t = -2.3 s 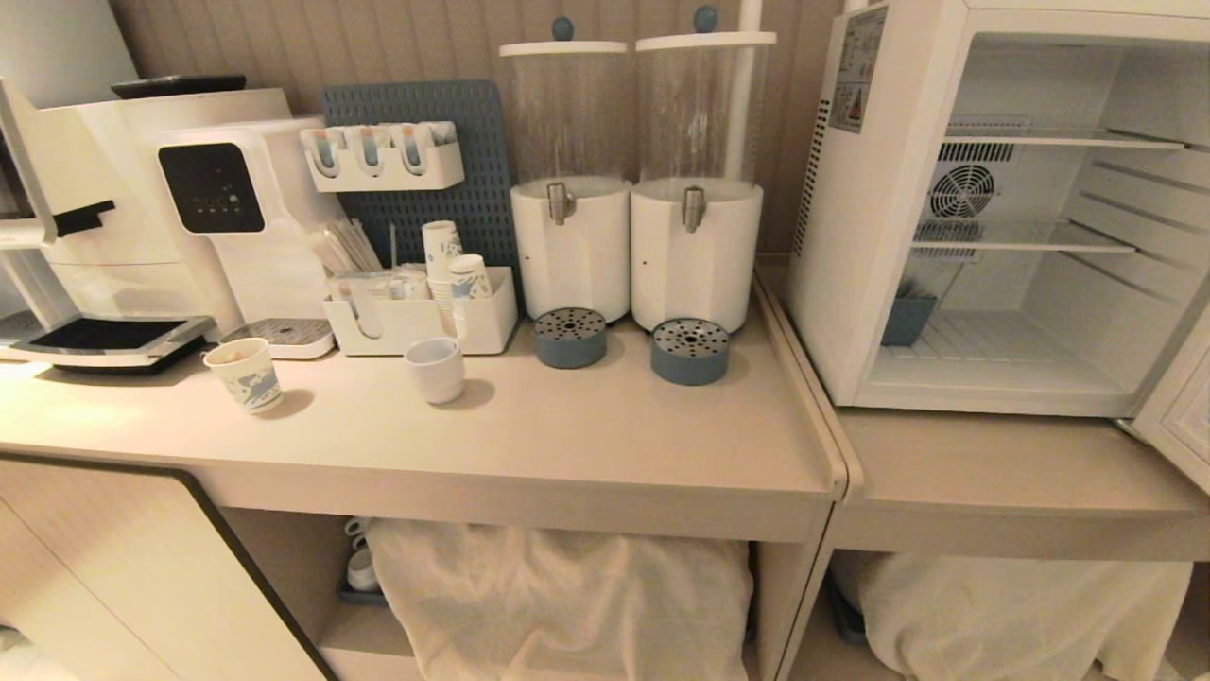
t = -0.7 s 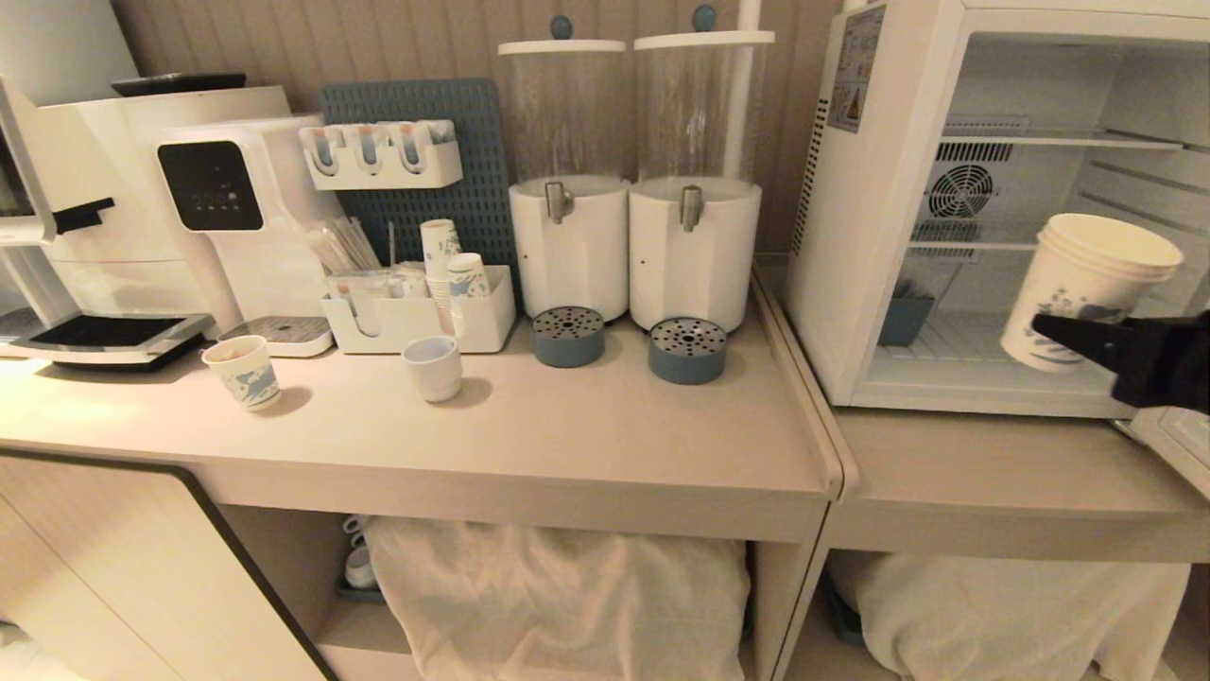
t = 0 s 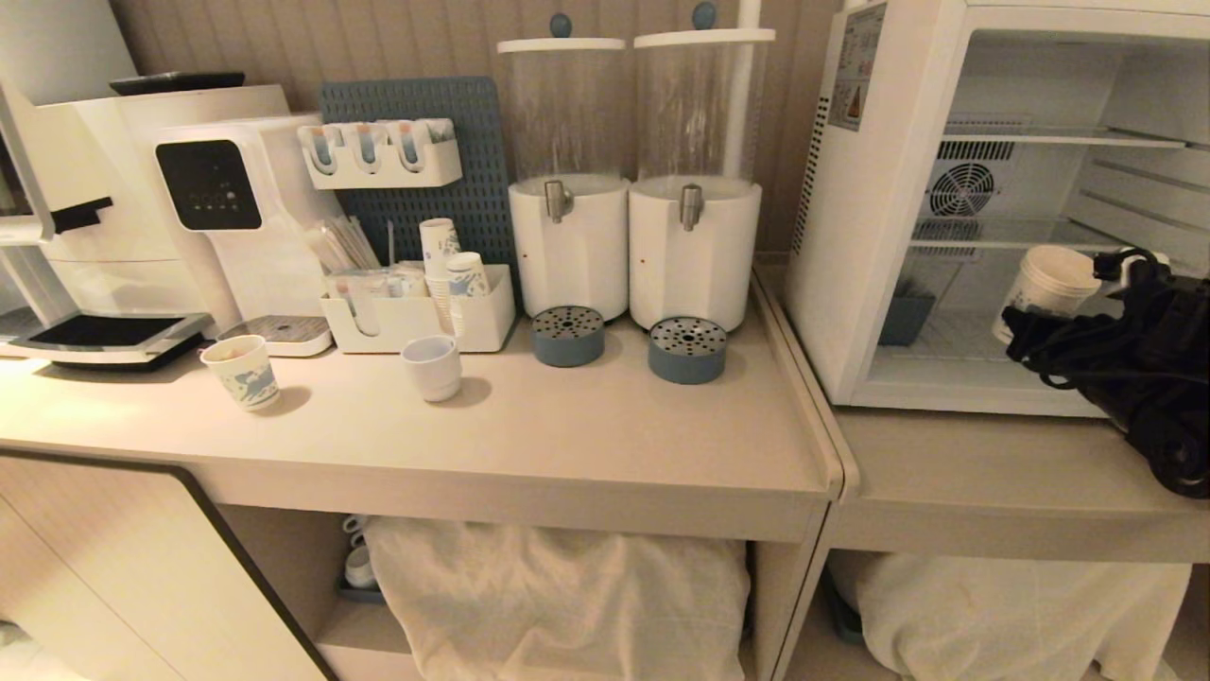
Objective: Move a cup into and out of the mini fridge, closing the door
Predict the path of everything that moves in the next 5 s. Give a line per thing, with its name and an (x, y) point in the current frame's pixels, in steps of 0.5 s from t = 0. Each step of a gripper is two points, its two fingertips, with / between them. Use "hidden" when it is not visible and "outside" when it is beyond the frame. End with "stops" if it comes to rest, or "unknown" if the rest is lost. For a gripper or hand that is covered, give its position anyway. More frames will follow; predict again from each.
white paper cup with blue print: (1044, 303) (1028, 316) (1015, 320) stops
robot's right gripper: (1001, 312)/(1046, 320) (994, 339)/(1036, 347) (976, 330)/(1015, 337) (967, 341)/(1009, 348) (952, 349)/(1015, 358) (967, 345)/(1030, 352) (1071, 410)/(1073, 410) (1207, 482)/(1206, 481) outside outside outside

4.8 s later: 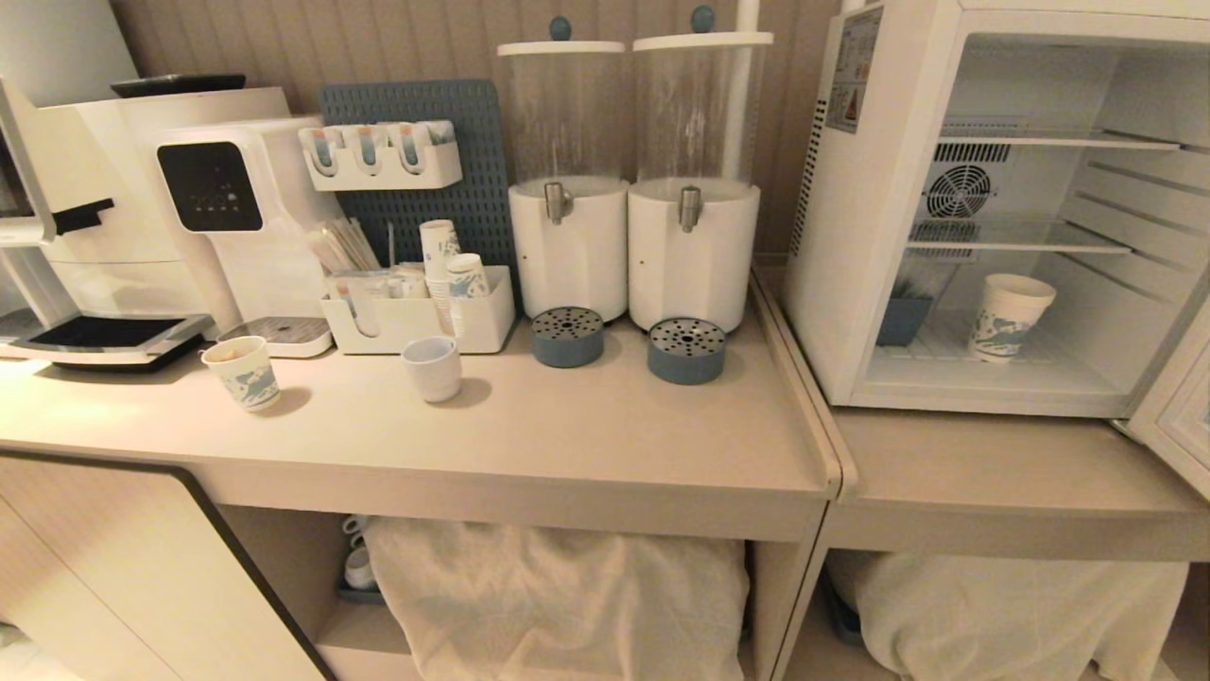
white paper cup with blue print: (1011, 316) (1011, 316) (1011, 316) (986, 304) (969, 295) (936, 294) (881, 296) (821, 297) (794, 298) (768, 299) (739, 300)
white-framed glass mini fridge door: (1182, 397) (1182, 397) (1182, 397) (1174, 375) (1167, 358) (1152, 339) (1128, 325) (1100, 319) (1081, 322) (1061, 326) (1042, 331)

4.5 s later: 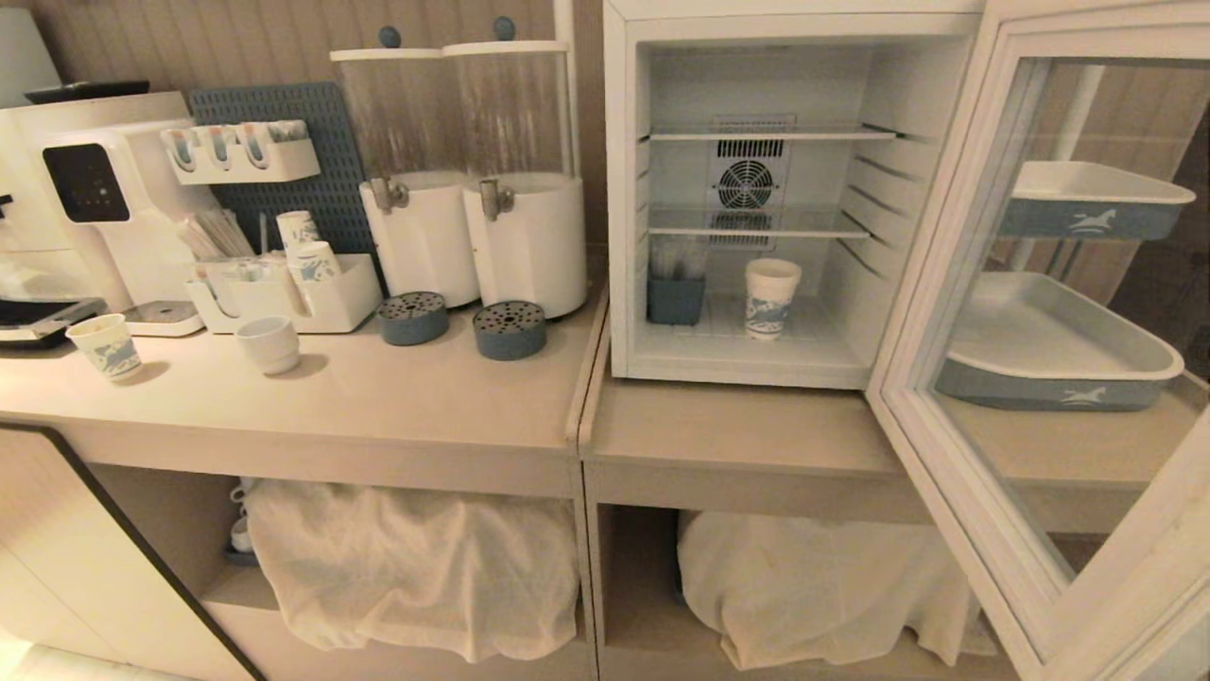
white paper cup with blue print: (769, 299) (741, 300) (713, 301) stops
white-framed glass mini fridge door: (1063, 325) (1043, 331) (1024, 336) (1015, 337) (1009, 337) (942, 327) (864, 317) (803, 284) (748, 244) (706, 212) (709, 212)
robot's right gripper: outside outside outside outside outside (1135, 427)/(1134, 425) (981, 336)/(981, 336) (839, 315)/(840, 315) (735, 238)/(737, 238) (680, 207)/(682, 207) (687, 244)/(689, 244)

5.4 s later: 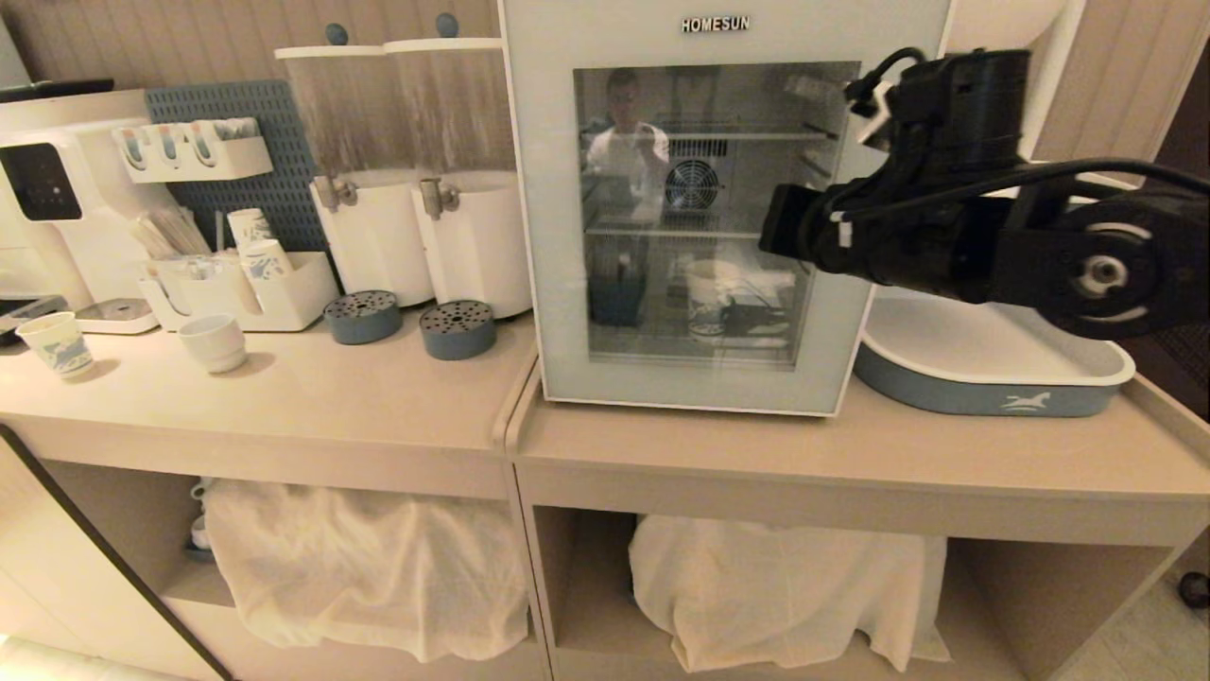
robot's right gripper: (765, 223)/(767, 224) (1161, 118)/(1163, 120) outside outside outside outside stops

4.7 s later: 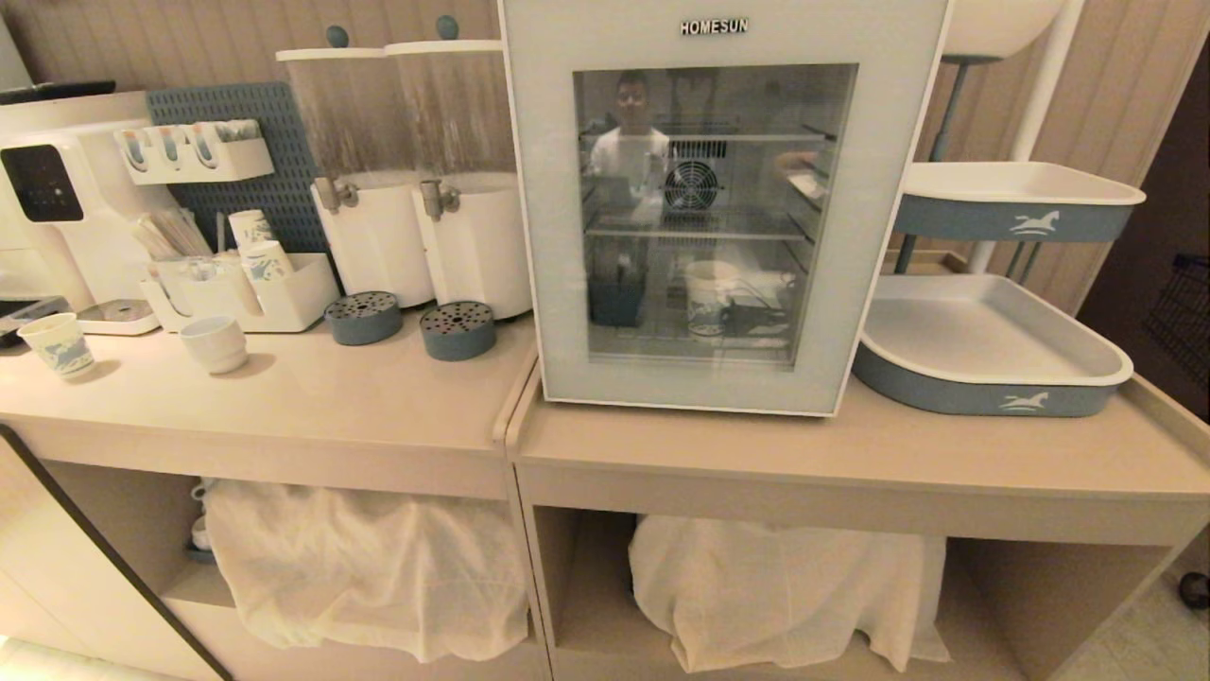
white paper cup with blue print: (709, 301) (707, 301) (704, 301) (642, 301) (628, 301) (628, 301) (628, 301) (666, 301) (669, 301) (672, 306) (679, 316)
white-framed glass mini fridge door: (709, 212) (707, 212) (704, 212) (623, 212) (605, 214) (605, 214) (605, 214) (665, 212) (671, 212) (674, 215) (681, 221)

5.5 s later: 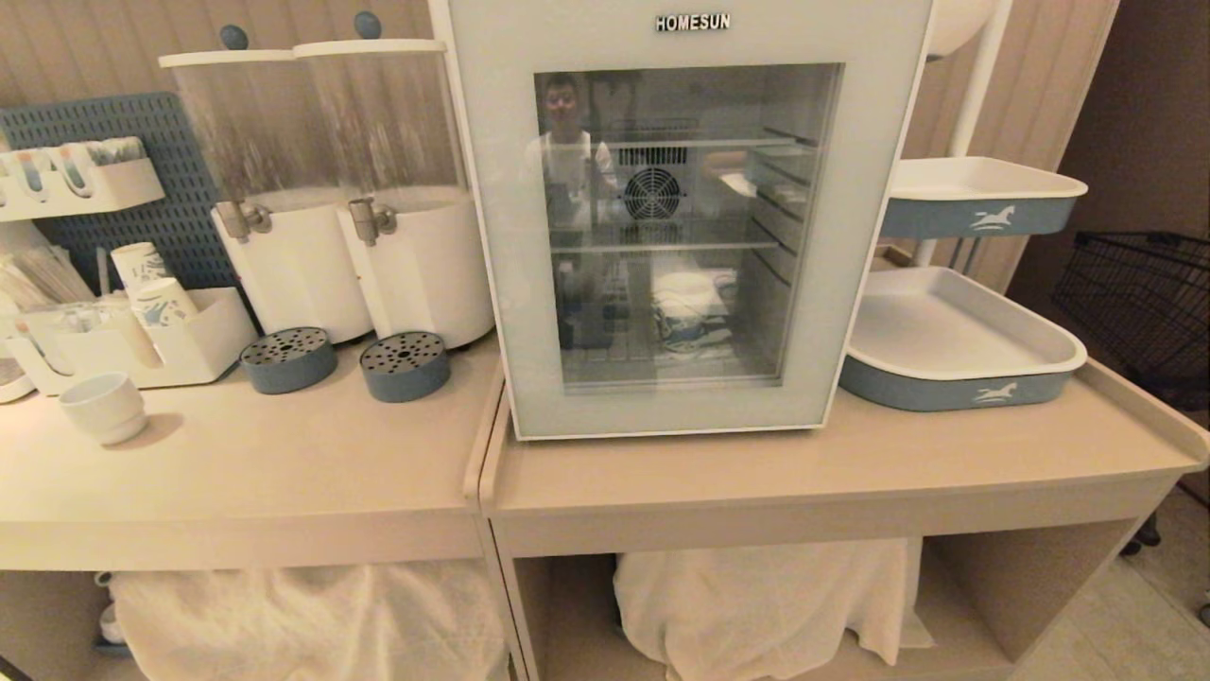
robot's left gripper: outside outside (262, 285)/(264, 285) (367, 297)/(377, 301) (413, 310)/(402, 329) (449, 290)/(438, 320) (465, 287)/(462, 323) (484, 295)/(483, 331) (497, 299)/(496, 335) (504, 282)/(512, 324) (509, 300)/(516, 336)

